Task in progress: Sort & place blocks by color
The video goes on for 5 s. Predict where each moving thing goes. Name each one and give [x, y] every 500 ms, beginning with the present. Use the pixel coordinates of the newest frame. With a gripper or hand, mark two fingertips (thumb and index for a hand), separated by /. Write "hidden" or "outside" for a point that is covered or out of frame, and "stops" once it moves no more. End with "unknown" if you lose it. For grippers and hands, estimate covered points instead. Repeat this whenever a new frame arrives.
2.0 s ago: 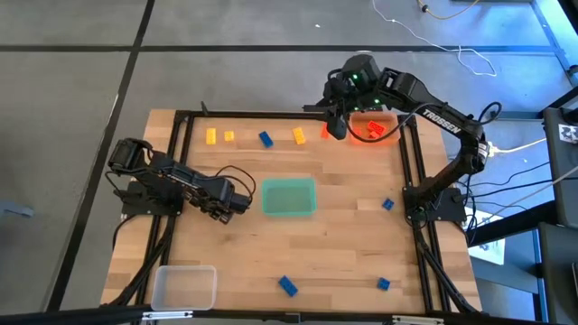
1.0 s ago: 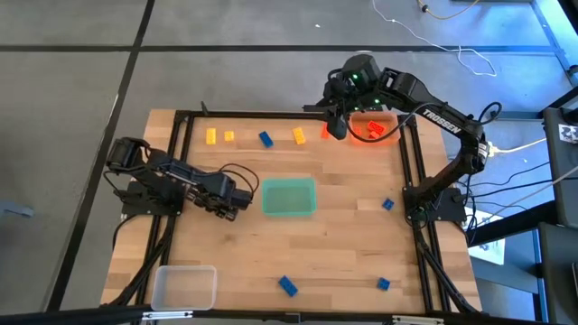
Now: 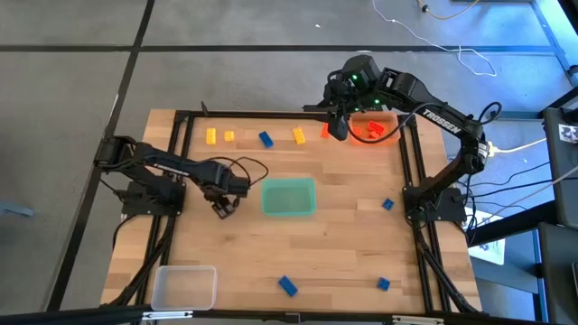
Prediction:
robot's left gripper: [213, 195]/[219, 205] [215, 190]/[217, 201] [220, 193]/[221, 204] [219, 195]/[220, 205] [223, 195]/[224, 205] [224, 199]/[225, 206] [246, 178]/[247, 185] [273, 164]/[274, 171] [289, 183]/[289, 189] [291, 192]/[291, 199] [291, 189]/[291, 199]
robot's right gripper: [315, 119]/[317, 108] [315, 119]/[317, 108] [315, 119]/[317, 108] [315, 119]/[317, 108] [315, 119]/[317, 108] [315, 119]/[317, 108] [325, 123]/[326, 111] [338, 100]/[341, 89] [343, 94]/[348, 83] stops

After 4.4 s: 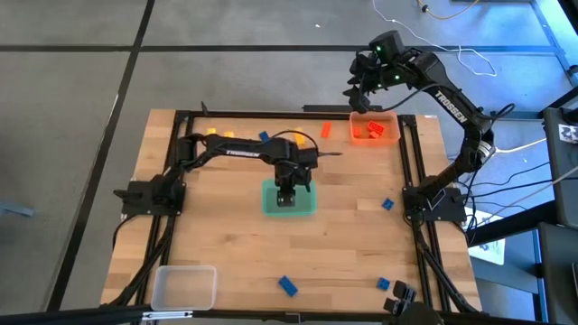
robot's left gripper: [290, 194]/[290, 200] [291, 189]/[291, 199] [291, 189]/[291, 198] [287, 163]/[289, 172] [273, 124]/[278, 133] [266, 115]/[272, 123] [260, 105]/[265, 114] stops
robot's right gripper: [343, 94]/[348, 83] [343, 94]/[348, 83] [343, 94]/[348, 83] [343, 95]/[349, 86] [340, 100]/[349, 96] [328, 115]/[337, 113] [314, 122]/[324, 123] [317, 128]/[327, 129] [321, 127]/[331, 128] [322, 131]/[331, 132] [324, 133]/[331, 133]

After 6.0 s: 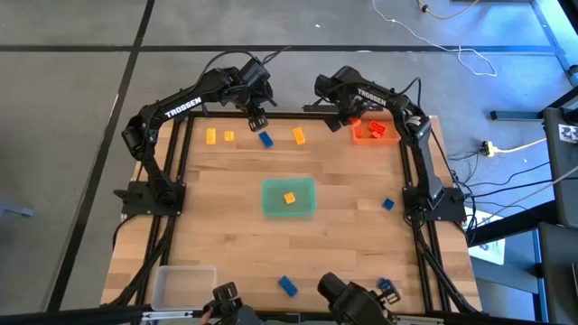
long thin red block: [355, 121] [366, 130] [370, 133] [369, 140] [368, 146] [368, 146] hidden hidden hidden hidden [374, 138]
orange container: [376, 128] [379, 129] [377, 129] [379, 137] [380, 144] [380, 145] [381, 144] [381, 140] [380, 135] [378, 130] [379, 129]
wide red block: [377, 127] [380, 127] [378, 128] [381, 135] [384, 141] [384, 141] hidden hidden hidden hidden hidden
robot's right gripper: [352, 123]/[358, 119] [364, 132]/[370, 127] [369, 137]/[374, 132] [369, 141]/[381, 132] [368, 130]/[382, 121] [353, 152]/[366, 143] [362, 183]/[376, 176] [370, 177]/[384, 171] [371, 164]/[386, 158] [370, 150]/[385, 146] [353, 137]/[367, 129]

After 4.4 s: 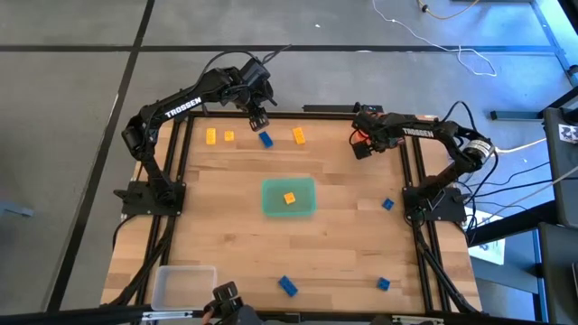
hand on the left: [219, 320]/[211, 310] [221, 320]/[213, 309] [224, 317]/[222, 306] [227, 314]/[231, 303] [231, 313]/[239, 302] [239, 309]/[246, 297] [243, 304]/[248, 292] [244, 303]/[248, 292] [240, 308]/[245, 298] [234, 318]/[240, 308] outside
robot's left gripper: [260, 103]/[264, 113] [258, 108]/[261, 118] [267, 120]/[262, 130] [268, 130]/[263, 138] [270, 133]/[266, 142] [273, 138]/[267, 146] [271, 137]/[265, 144] [272, 137]/[266, 144] [270, 140]/[268, 143] [271, 137]/[270, 141] [262, 146]/[262, 151]
robot's right gripper: [370, 151]/[385, 146] [357, 142]/[371, 136] [354, 121]/[367, 112] [356, 119]/[369, 110] [356, 119]/[369, 110] [354, 121]/[367, 111] stops

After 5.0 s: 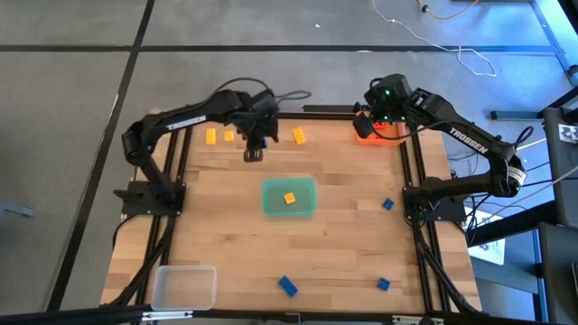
long blue block: [260, 144] [224, 203] hidden hidden hidden hidden hidden hidden [196, 287] hidden hidden
robot's left gripper: [264, 144]/[264, 148] [232, 202]/[233, 206] [201, 249]/[203, 254] [185, 276]/[188, 281] [189, 286]/[193, 290] [194, 285]/[198, 289] [191, 280]/[198, 286] [194, 266]/[201, 272] [191, 243]/[197, 251] [206, 231]/[212, 239] [217, 211]/[222, 220]
robot's right gripper: [353, 118]/[365, 108] [353, 118]/[365, 108] [353, 118]/[365, 109] [350, 124]/[360, 115] [344, 139]/[349, 128] [347, 152]/[346, 139] [347, 152]/[346, 139] [346, 149]/[347, 139] [363, 175]/[360, 163] [382, 190]/[389, 177] [387, 202]/[399, 192]

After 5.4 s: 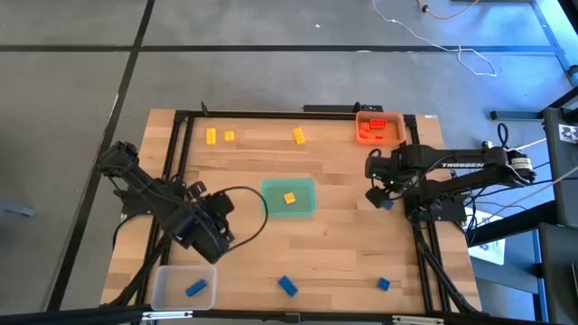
robot's left gripper: [221, 203]/[225, 211] [223, 194]/[228, 203] stops
robot's right gripper: [379, 198]/[390, 189] [379, 200]/[393, 197] [379, 202]/[394, 201] [377, 203]/[392, 202] [373, 203]/[387, 202] [371, 207]/[384, 202] [348, 204]/[360, 197] [349, 207]/[359, 198] [355, 201]/[363, 189] [360, 209]/[363, 196] [358, 211]/[360, 198]

